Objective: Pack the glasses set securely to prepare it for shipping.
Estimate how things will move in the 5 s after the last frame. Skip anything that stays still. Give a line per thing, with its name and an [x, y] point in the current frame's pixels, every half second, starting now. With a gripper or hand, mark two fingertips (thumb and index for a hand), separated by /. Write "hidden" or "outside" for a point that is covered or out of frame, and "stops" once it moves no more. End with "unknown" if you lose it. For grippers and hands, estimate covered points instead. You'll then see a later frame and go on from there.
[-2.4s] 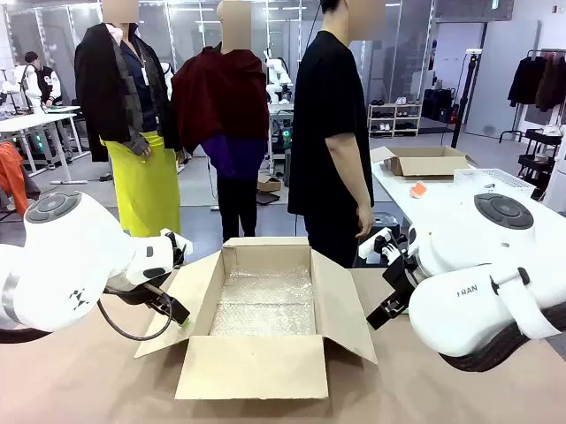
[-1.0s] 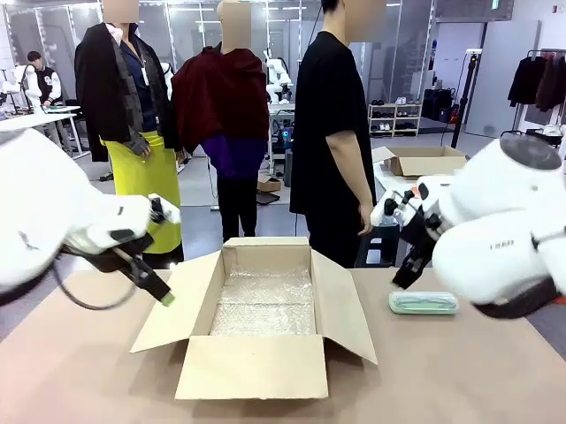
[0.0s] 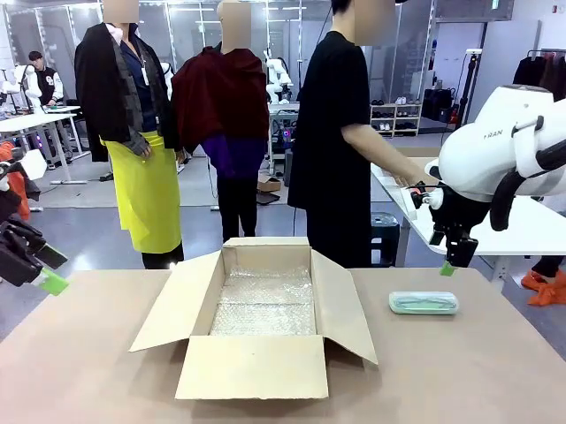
green glasses case: [424, 303] [424, 303] [424, 303] [424, 303] [424, 303] [423, 302] [421, 301] [420, 289] [425, 266] [403, 245] [342, 239]
hand on the left: [435, 183]/[444, 188] outside outside [435, 154]/[440, 159] [413, 149]/[417, 155] [407, 148]/[412, 155] [408, 148]/[414, 155] [411, 155]/[417, 159] [414, 160]/[419, 165] outside [395, 159]/[402, 166]
hand on the right: [401, 178]/[407, 185] outside outside [409, 155]/[417, 163] [396, 155]/[404, 162] [393, 157]/[400, 162] [393, 158]/[399, 163] [396, 152]/[403, 153] [398, 148]/[406, 150] outside [396, 154]/[403, 157]
robot's right gripper: [434, 246]/[444, 273] [429, 256]/[444, 279] [420, 270]/[433, 291] [422, 281]/[433, 303] [422, 291]/[433, 312] [420, 302]/[430, 319] [419, 301]/[426, 316] [417, 295]/[424, 309] [424, 260]/[432, 274] [409, 249]/[418, 263] [336, 236]/[341, 251]

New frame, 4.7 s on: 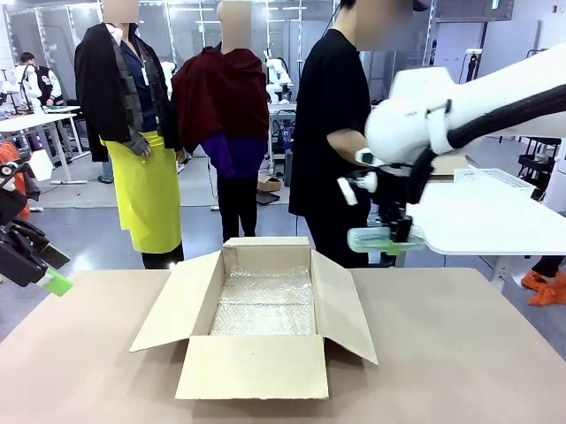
green glasses case: [386, 238] [312, 239] [272, 257] [270, 268] [268, 279] [266, 288] stops
hand on the left: outside [395, 159]/[402, 166] outside outside outside [394, 179]/[398, 188] [395, 179]/[399, 188] [396, 179]/[400, 187] [398, 177]/[401, 187] [401, 175]/[402, 185] [404, 173]/[402, 184]
hand on the right: outside [396, 154]/[403, 157] outside outside outside [388, 170]/[394, 177] [389, 170]/[396, 177] [391, 170]/[399, 177] outside outside outside
robot's left gripper: [67, 291]/[67, 265] [67, 291]/[67, 265] [67, 291]/[67, 265] [67, 291]/[67, 265] [67, 291]/[67, 265] [67, 291]/[67, 265] [67, 291]/[67, 265] [67, 291]/[67, 265] [65, 287]/[65, 261] [58, 276]/[55, 255] [60, 279]/[54, 261]
robot's right gripper: [382, 239]/[389, 253] [310, 241]/[314, 255] [274, 257]/[277, 270] [267, 277]/[269, 290] [268, 284]/[269, 299] [264, 275]/[265, 295] [265, 275]/[266, 295] [265, 275]/[266, 295] [266, 267]/[266, 287] [291, 211]/[284, 228] [351, 213]/[335, 231]

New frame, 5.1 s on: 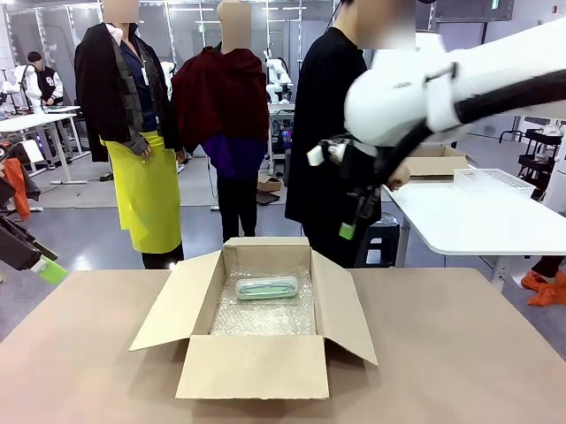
pink glasses case: hidden hidden [433, 227] [431, 288] [428, 302] stops
bubble wrap sheet: hidden hidden hidden hidden hidden hidden hidden hidden hidden [389, 175] [392, 195]
hand on the left: [405, 172]/[402, 184] [423, 186]/[428, 195] [436, 216]/[447, 224] [429, 282]/[441, 296] [416, 270]/[420, 282] [392, 229]/[381, 235] [377, 224]/[367, 231] [375, 219]/[365, 225] [405, 208]/[404, 217] [421, 212]/[429, 219] [413, 202]/[416, 211]
hand on the right: outside outside outside [401, 191]/[394, 197] [397, 184]/[391, 190] [392, 178]/[386, 185] [389, 175]/[383, 184] outside [405, 156]/[412, 153] [402, 166]/[407, 173] [401, 170]/[405, 180]
robot's left gripper: [62, 279]/[55, 262] [63, 274]/[55, 258] [73, 270]/[64, 255] stops
robot's right gripper: [368, 220]/[349, 237] [426, 231]/[397, 244] [469, 232]/[435, 242] [480, 236]/[446, 245] [485, 242]/[450, 251] [487, 242]/[452, 251] [487, 242]/[452, 252] [486, 242]/[451, 251] [483, 242]/[448, 252] [464, 233]/[432, 241] [462, 231]/[435, 242]

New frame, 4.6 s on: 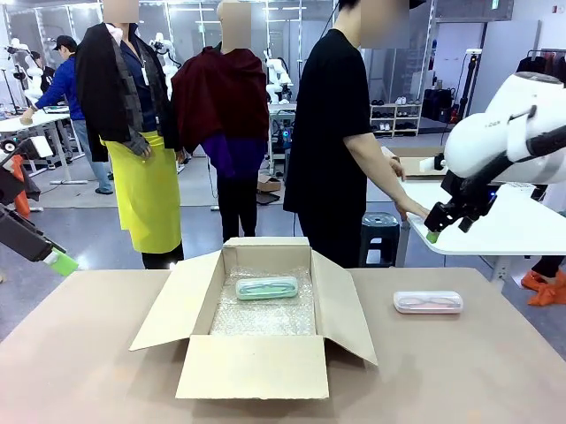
pink glasses case: [428, 302] [428, 302] [428, 302] [428, 302] [428, 302] [428, 302] [428, 302] [428, 302] [428, 302] [427, 299] [430, 278]
brown cardboard box: [424, 163] [424, 163] [424, 163] [424, 163] [424, 163] [424, 163] [424, 163] [424, 163] [421, 163] [415, 160] [414, 157]
bubble wrap sheet: [389, 175] [392, 200] [397, 211] [406, 214] [411, 218] [411, 215] [418, 188] [417, 166] [416, 163] [418, 163] [424, 136]
hand on the left: [423, 214]/[433, 220] [410, 199]/[411, 209] [411, 193]/[405, 204] [426, 209]/[425, 220] [432, 217]/[435, 227] [431, 208]/[436, 216] [441, 173]/[446, 180] [442, 137]/[446, 144] [435, 117]/[440, 125] [432, 108]/[438, 115] [433, 90]/[439, 95]
hand on the right: [401, 169]/[405, 178] [402, 171]/[405, 180] [411, 167]/[414, 175] [423, 168]/[428, 176] outside outside [427, 154]/[436, 155] [409, 152]/[418, 153] [394, 153]/[401, 155] [385, 150]/[390, 156] [385, 144]/[389, 152]
robot's right gripper: [461, 232]/[431, 241] [461, 231]/[435, 242] [451, 233]/[434, 248] [434, 239]/[436, 258] [433, 248]/[443, 269] [430, 257]/[440, 277] [422, 278]/[433, 300] [424, 292]/[437, 314] [421, 301]/[431, 319] [422, 301]/[428, 313] [424, 283]/[431, 298]

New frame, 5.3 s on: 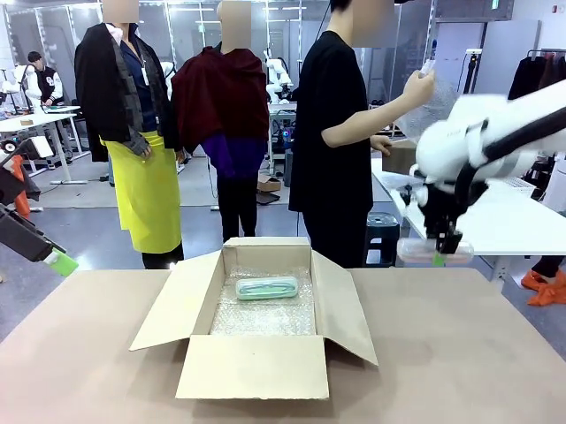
pink glasses case: [435, 251] [430, 224] [347, 232] [292, 242] [267, 261] [267, 284] [269, 295] [270, 305] [272, 312] stops
brown cardboard box: [419, 159] [439, 189] [439, 187] [440, 186] [440, 186] [440, 186] hidden hidden hidden hidden hidden
bubble wrap sheet: [426, 108] [414, 110] [408, 135] hidden [414, 170] hidden hidden hidden hidden hidden hidden
hand on the right: [389, 144]/[389, 154] [393, 160]/[398, 167] [402, 152]/[411, 155] [407, 146]/[417, 148] outside outside outside outside outside outside outside
robot's right gripper: [429, 247]/[436, 261] [421, 225]/[428, 239] [350, 231]/[355, 244] [287, 239]/[287, 253] [267, 261]/[263, 274] [268, 289]/[265, 303] [272, 302]/[269, 322] [272, 298]/[268, 319] stops

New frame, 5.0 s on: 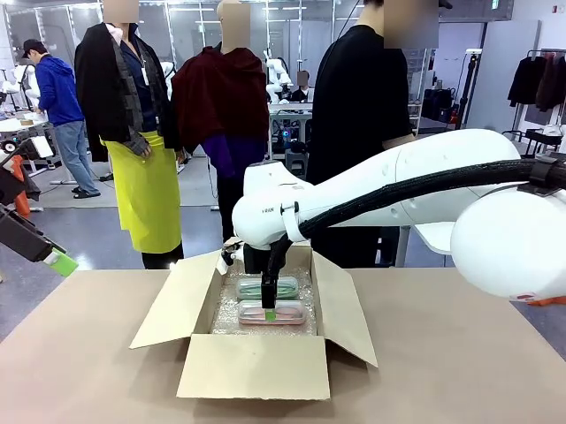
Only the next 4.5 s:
hand on the left: outside outside [412, 185]/[415, 192] [369, 230]/[358, 235] stops
robot's left gripper: [72, 271]/[63, 257] [72, 271]/[63, 257] [72, 271]/[63, 257] [72, 271]/[63, 257] [72, 271]/[63, 257] [72, 272]/[63, 257] [84, 259]/[71, 260] [139, 254]/[131, 274] [143, 259]/[134, 283] [151, 271]/[140, 299]
robot's right gripper: [273, 298]/[270, 318] [290, 260]/[281, 280] [347, 248]/[331, 266] [423, 276]/[398, 293] [459, 273]/[432, 288] stops

